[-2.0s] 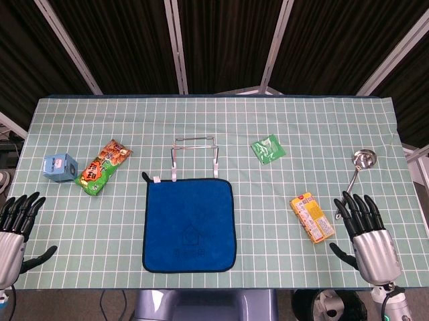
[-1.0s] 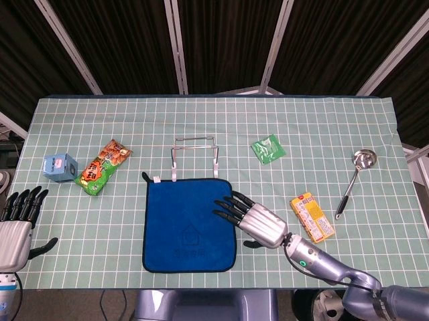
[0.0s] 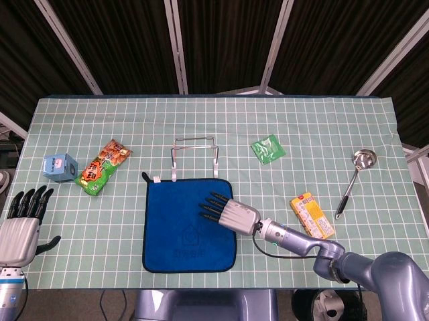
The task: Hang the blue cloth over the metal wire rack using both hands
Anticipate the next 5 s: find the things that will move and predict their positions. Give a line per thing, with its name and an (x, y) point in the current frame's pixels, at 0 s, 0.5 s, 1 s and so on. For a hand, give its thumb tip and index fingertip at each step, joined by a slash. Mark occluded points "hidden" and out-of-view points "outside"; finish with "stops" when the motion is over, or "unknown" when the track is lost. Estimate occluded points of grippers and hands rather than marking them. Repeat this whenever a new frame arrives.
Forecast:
left hand: (60, 237)/(53, 189) (61, 237)/(54, 190) (61, 237)/(55, 190) (61, 237)/(55, 190) (62, 238)/(56, 191) (63, 237)/(58, 191) (104, 230)/(113, 198) (138, 225)/(151, 207) (143, 227)/(158, 211) (152, 226)/(165, 212) (158, 221)/(166, 213)
right hand: (229, 229)/(200, 213) (228, 227)/(202, 212) (224, 225)/(198, 212) (217, 221)/(198, 212) (212, 219)/(205, 214) (212, 219)/(206, 215) (212, 217)/(206, 212) (211, 215)/(206, 211) (212, 216)/(207, 211) stops

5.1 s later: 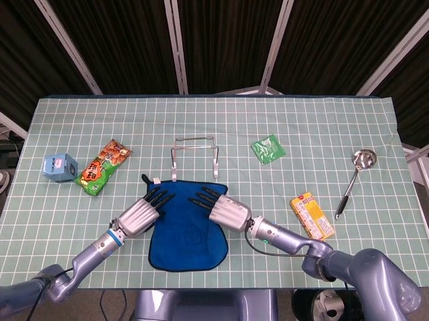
blue cloth: (188, 225) (189, 217) (186, 191) (182, 160) (182, 147) (192, 154) (195, 160) (194, 161) (196, 161) (197, 161) (193, 160)
left hand: (159, 220)/(166, 213) (156, 211)/(163, 203) (144, 186)/(149, 176) (140, 152)/(144, 141) (143, 138)/(147, 126) (152, 147)/(156, 136) (156, 153)/(160, 142) (154, 153)/(157, 143) (153, 154)/(157, 144) (153, 155)/(157, 145) (147, 158)/(153, 140)
right hand: (213, 218)/(208, 213) (214, 207)/(208, 202) (217, 176)/(210, 167) (217, 142)/(210, 131) (219, 128)/(212, 117) (229, 136)/(224, 125) (232, 144)/(226, 133) (233, 146)/(228, 135) (238, 147)/(232, 135) (243, 149)/(235, 133) (243, 152)/(231, 119)

